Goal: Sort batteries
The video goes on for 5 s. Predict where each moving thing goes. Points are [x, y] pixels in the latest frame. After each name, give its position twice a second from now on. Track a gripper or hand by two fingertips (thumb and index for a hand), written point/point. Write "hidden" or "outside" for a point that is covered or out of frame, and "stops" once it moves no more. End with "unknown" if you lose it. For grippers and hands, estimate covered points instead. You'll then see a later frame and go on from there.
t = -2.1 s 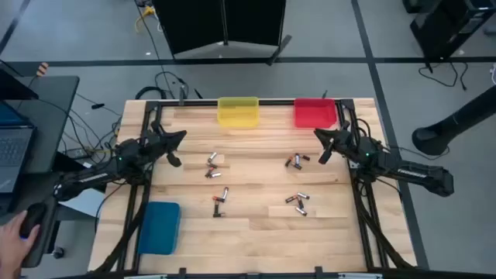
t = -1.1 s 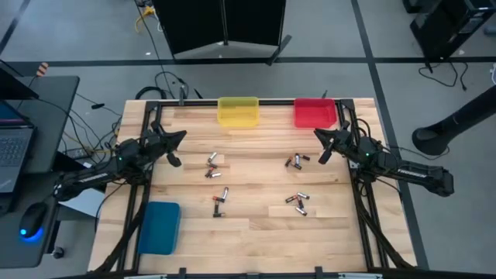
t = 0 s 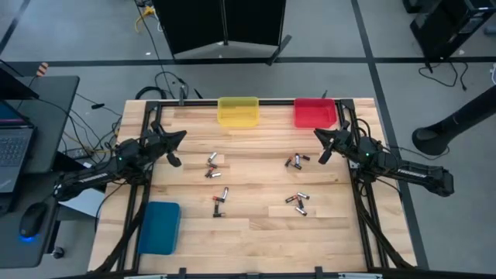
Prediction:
robot's right gripper: [314, 131]/[315, 129] [319, 123]/[321, 121] [311, 131]/[311, 131] [299, 138]/[299, 137] [301, 155]/[302, 154] [304, 157]/[307, 153] [307, 160]/[309, 155] [306, 161]/[308, 156] [308, 159]/[309, 157] [307, 150]/[308, 148] [272, 124]/[273, 122]

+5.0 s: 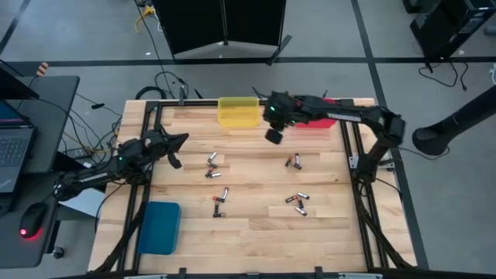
hand on the right: outside [275, 276]/[281, 267] [273, 267]/[278, 255] [273, 268]/[279, 256] [273, 268]/[278, 257] [271, 269]/[276, 256] outside outside outside outside outside
robot's left gripper: [189, 135]/[189, 136] [189, 136]/[190, 136] [189, 136]/[190, 136] [190, 136]/[190, 137] [190, 136]/[190, 137] [190, 136]/[190, 137] [190, 136]/[190, 137] [193, 142]/[193, 143] [197, 147]/[197, 147] [202, 148]/[202, 148] [209, 151]/[209, 153]
robot's right gripper: [272, 124]/[273, 122] [252, 110]/[253, 108] [252, 112]/[253, 110] [253, 116]/[253, 114] [252, 117]/[253, 114] [253, 117]/[254, 113] [247, 113]/[247, 112] [248, 130]/[248, 130] [262, 148]/[262, 148] [274, 154]/[274, 154] [274, 154]/[274, 154]

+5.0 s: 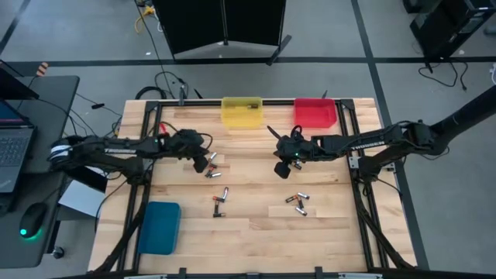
silver battery: [212, 157] [212, 157] [213, 156] [220, 151] [237, 142] [243, 138] [250, 136] [257, 135] [258, 135] [261, 128] [295, 103]
robot's left gripper: [209, 151]/[209, 153] [210, 154]/[213, 159] [209, 155]/[212, 159] [221, 151]/[221, 153] [237, 141]/[237, 143] [246, 137]/[246, 139] [253, 136]/[253, 138] [258, 136]/[257, 138] [258, 135]/[257, 138] [259, 135]/[258, 142] [246, 135]/[246, 142]
robot's right gripper: [274, 154]/[274, 154] [274, 154]/[274, 154] [274, 154]/[275, 154] [270, 159]/[270, 159] [261, 147]/[261, 145] [256, 139]/[257, 131] [256, 139]/[257, 131] [257, 138]/[257, 132] [257, 136]/[257, 132] [260, 128]/[261, 125] [291, 104]/[294, 102]

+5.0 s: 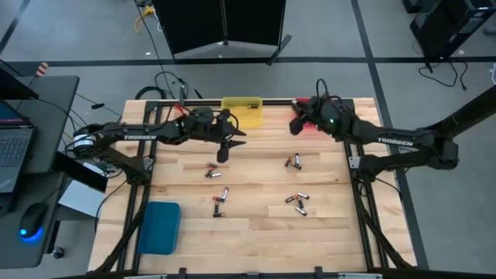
silver battery: [295, 103] hidden hidden hidden hidden hidden hidden [311, 112] stops
robot's left gripper: [246, 135]/[246, 142] [243, 139]/[243, 146] [243, 138]/[243, 145] [242, 139]/[242, 146] [241, 141]/[241, 148] [236, 151]/[236, 152] [233, 167]/[233, 167] [234, 163]/[234, 163] [237, 153]/[237, 154] [242, 148]/[242, 148] [247, 146]/[247, 147]
robot's right gripper: [291, 104]/[294, 102] [307, 109]/[309, 109] [309, 110]/[311, 109] [308, 111]/[312, 110] [307, 111]/[311, 108] [286, 128]/[286, 128] [276, 142]/[276, 142] [270, 137]/[271, 137] [271, 132]/[272, 132] stops

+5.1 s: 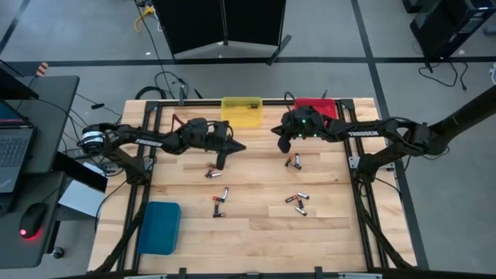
robot's left gripper: [246, 148]/[246, 148] [241, 152]/[242, 152] [228, 175]/[228, 175] [216, 191]/[216, 191] [210, 183]/[211, 189] [212, 190]/[211, 196] [214, 193]/[212, 199] [215, 193]/[213, 202] [217, 194]/[215, 203] [216, 197]/[215, 201] [216, 198]/[215, 200]
robot's right gripper: [271, 130]/[272, 130] [274, 127]/[274, 127] [269, 139]/[269, 139] [266, 151]/[266, 151] stops

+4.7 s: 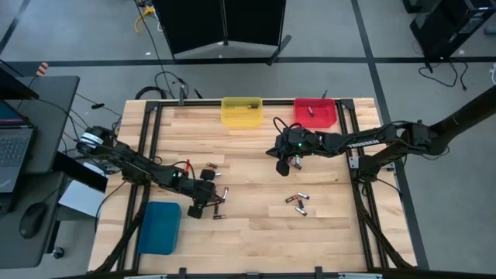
black and orange battery: [219, 199] [219, 200] [219, 199] [212, 199] [194, 200] [176, 215] [160, 219] hidden hidden hidden hidden
robot's left gripper: [216, 197]/[216, 200] [216, 199]/[215, 201] [216, 197]/[215, 199] [210, 198]/[209, 201] [189, 199]/[189, 202] [172, 218]/[173, 220] [156, 219]/[157, 221] [158, 216]/[159, 218] [160, 216]/[162, 218] [160, 216]/[161, 218] [155, 216]/[160, 222]

